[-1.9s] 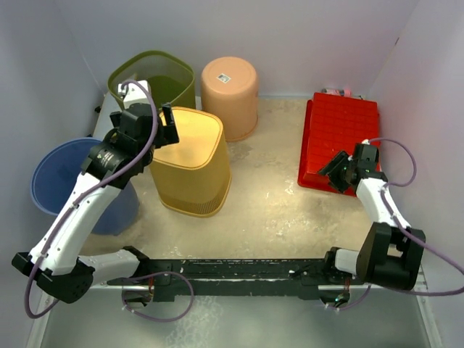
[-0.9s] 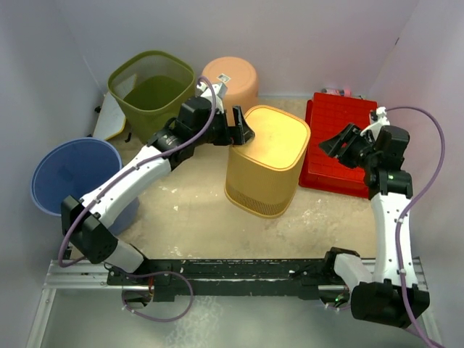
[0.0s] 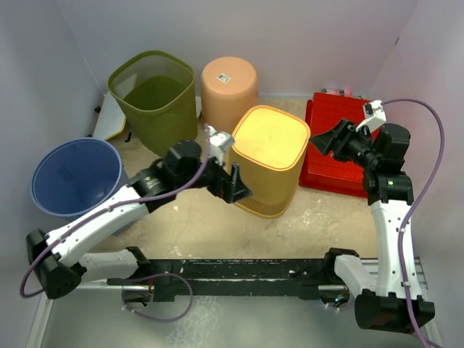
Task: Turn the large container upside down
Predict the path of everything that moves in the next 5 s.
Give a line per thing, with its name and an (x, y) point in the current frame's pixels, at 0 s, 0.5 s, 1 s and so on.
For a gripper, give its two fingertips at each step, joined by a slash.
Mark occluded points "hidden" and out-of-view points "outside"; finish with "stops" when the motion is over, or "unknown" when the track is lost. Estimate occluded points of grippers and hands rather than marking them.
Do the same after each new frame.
yellow bin: (266, 160) (271, 148) (280, 124) (284, 114) (284, 113) (283, 112) (282, 101) (282, 88) stops
green bin: (157, 102) (157, 102) (157, 102) (157, 102) (157, 102) (157, 102) (156, 104) (156, 104) (156, 104) (156, 104) (154, 116)
peach bucket: (229, 99) (229, 99) (227, 96) (225, 92) (225, 91) (225, 91) (217, 91) stops
red crate: (340, 144) (341, 144) (348, 146) (354, 147) stops
robot's left gripper: (234, 180)/(252, 193) (259, 172)/(277, 184) (262, 141)/(282, 146) (265, 125)/(286, 130) (253, 103)/(277, 107) (207, 107)/(235, 110) (189, 114)/(219, 116) (187, 110)/(218, 112) (174, 99)/(204, 98) (166, 93)/(192, 93) (182, 102)/(183, 103)
robot's right gripper: (311, 138)/(325, 141) (331, 143)/(348, 151) (322, 148)/(339, 153) (311, 161)/(327, 165) (279, 164)/(291, 169) (270, 143)/(283, 151) (268, 132)/(281, 140) (262, 116)/(275, 124) (271, 128)/(286, 134) (287, 154)/(306, 160) (291, 155)/(311, 160)

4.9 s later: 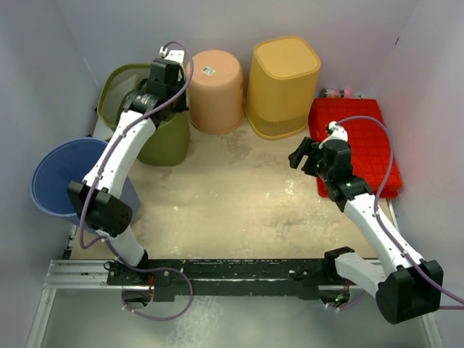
green bin: (147, 114) (203, 135) (238, 155) (259, 173) (258, 177) (252, 173) (258, 163) (263, 155) (271, 162) (274, 165) (276, 165)
robot's left gripper: (181, 102)/(183, 102) (240, 124)/(241, 124) (255, 133)/(256, 133) (222, 148)/(229, 148) (213, 149)/(224, 150) (212, 144)/(223, 145) (211, 137)/(222, 138) (216, 138)/(227, 140) (225, 161)/(235, 164) stops
robot's right gripper: (291, 156)/(310, 161) (303, 149)/(326, 157) (331, 137)/(358, 150) (315, 145)/(340, 154) (295, 164)/(315, 173) (287, 166)/(303, 173) (290, 142)/(304, 147) (282, 125)/(293, 126) (265, 127)/(276, 128) (288, 139)/(310, 135) (294, 190)/(317, 178)

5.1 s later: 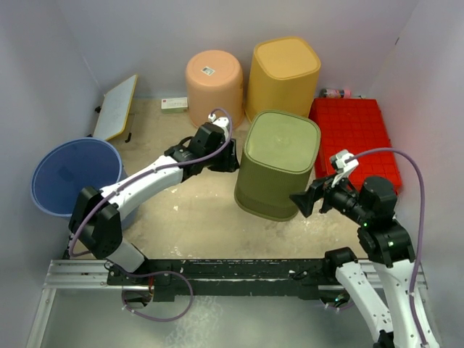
green bin: (276, 165) (281, 148) (282, 142) (283, 142) (283, 142) (283, 143) (288, 142) stops
large blue bucket: (86, 186) (86, 186) (86, 186) (86, 186) (89, 184) (137, 154) (184, 151) (206, 158) (200, 159) (191, 159) (184, 158)
robot's left gripper: (229, 165)/(239, 166) (233, 153)/(244, 154) (156, 118)/(178, 115) (106, 142)/(129, 135) (124, 157)/(133, 154) (169, 132)/(170, 131) (184, 125)/(185, 125) (167, 153)/(174, 151) (161, 152)/(164, 151) (151, 156)/(152, 155) (144, 157)/(146, 156)
robot's right gripper: (291, 194)/(312, 180) (291, 167)/(314, 165) (296, 159)/(321, 161) (301, 153)/(326, 156) (299, 154)/(324, 156) (302, 151)/(328, 154) (302, 151)/(328, 154) (299, 149)/(324, 149) (273, 138)/(295, 126) (220, 148)/(242, 133) (209, 148)/(232, 136)

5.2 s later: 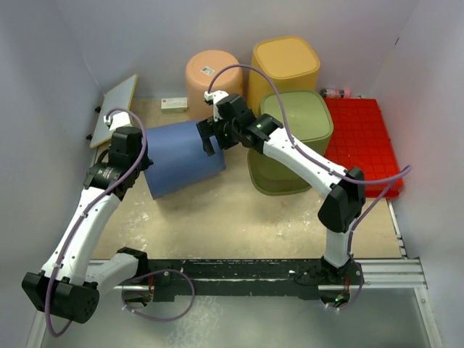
large blue bucket: (181, 158) (175, 158) (174, 157) (173, 157) (180, 150) (179, 149) (179, 149) (179, 147) (175, 150) (169, 158) (169, 159)
robot's left gripper: (139, 158)/(141, 157) (132, 162)/(133, 162) (131, 162)/(133, 162) (132, 163)/(134, 163) (144, 163)/(146, 162) (131, 163)/(149, 157) (127, 151)/(148, 145) (140, 148)/(141, 148) (137, 156)/(138, 155) (130, 167)/(132, 166) (130, 167)/(132, 166)
robot's right gripper: (206, 148)/(228, 136) (201, 149)/(223, 140) (194, 149)/(214, 142) (193, 148)/(212, 144) (185, 139)/(203, 133) (197, 141)/(218, 135) (198, 142)/(219, 135) (201, 144)/(223, 137) (204, 138)/(225, 132) (199, 144)/(219, 139) (192, 150)/(210, 145)

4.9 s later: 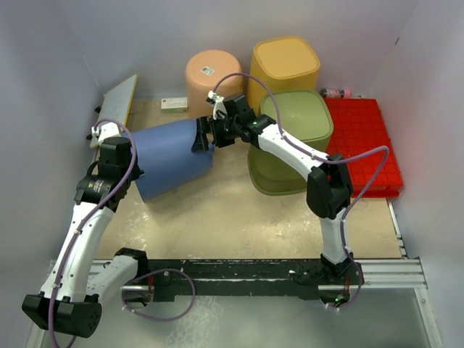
large blue bucket: (169, 159) (168, 159) (170, 155) (169, 156) (166, 159) (164, 158) (162, 158) (164, 155) (165, 150) (163, 152) (155, 162)
robot's left gripper: (130, 167)/(132, 166) (129, 167)/(131, 167) (134, 164)/(135, 164) (133, 167)/(134, 167) (128, 171)/(129, 170) (128, 171)/(130, 170) (127, 173)/(129, 172) (131, 172)/(132, 171) (154, 164)/(156, 164) (138, 168)/(140, 167) (125, 176)/(126, 175)
robot's right gripper: (193, 150)/(211, 145) (193, 154)/(209, 150) (188, 154)/(201, 150) (191, 149)/(211, 142) (196, 161)/(215, 154) (190, 157)/(208, 149) (186, 156)/(203, 148) (192, 155)/(208, 148) (178, 163)/(190, 152) (190, 152)/(210, 140) (194, 155)/(212, 144)

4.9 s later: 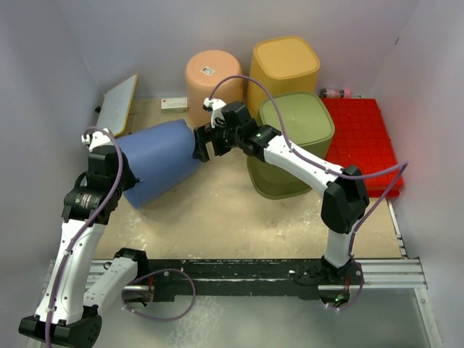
large blue bucket: (156, 162) (153, 162) (151, 159) (149, 156) (146, 154) (146, 154) (150, 153) (161, 154) (166, 156) stops
robot's left gripper: (128, 173)/(129, 173) (114, 178)/(128, 172) (109, 177)/(123, 170) (105, 171)/(120, 163) (98, 166)/(112, 157) (110, 164)/(115, 161) (114, 164)/(116, 163) (139, 166)/(140, 165) (139, 172)/(143, 170) (129, 172)/(140, 168) (137, 169)/(138, 168)
robot's right gripper: (194, 155)/(213, 145) (188, 150)/(207, 139) (187, 154)/(204, 144) (190, 156)/(206, 146) (191, 155)/(207, 146) (192, 154)/(208, 145) (192, 154)/(209, 145) (197, 149)/(214, 140) (202, 138)/(221, 130) (202, 137)/(223, 129) (203, 140)/(223, 134)

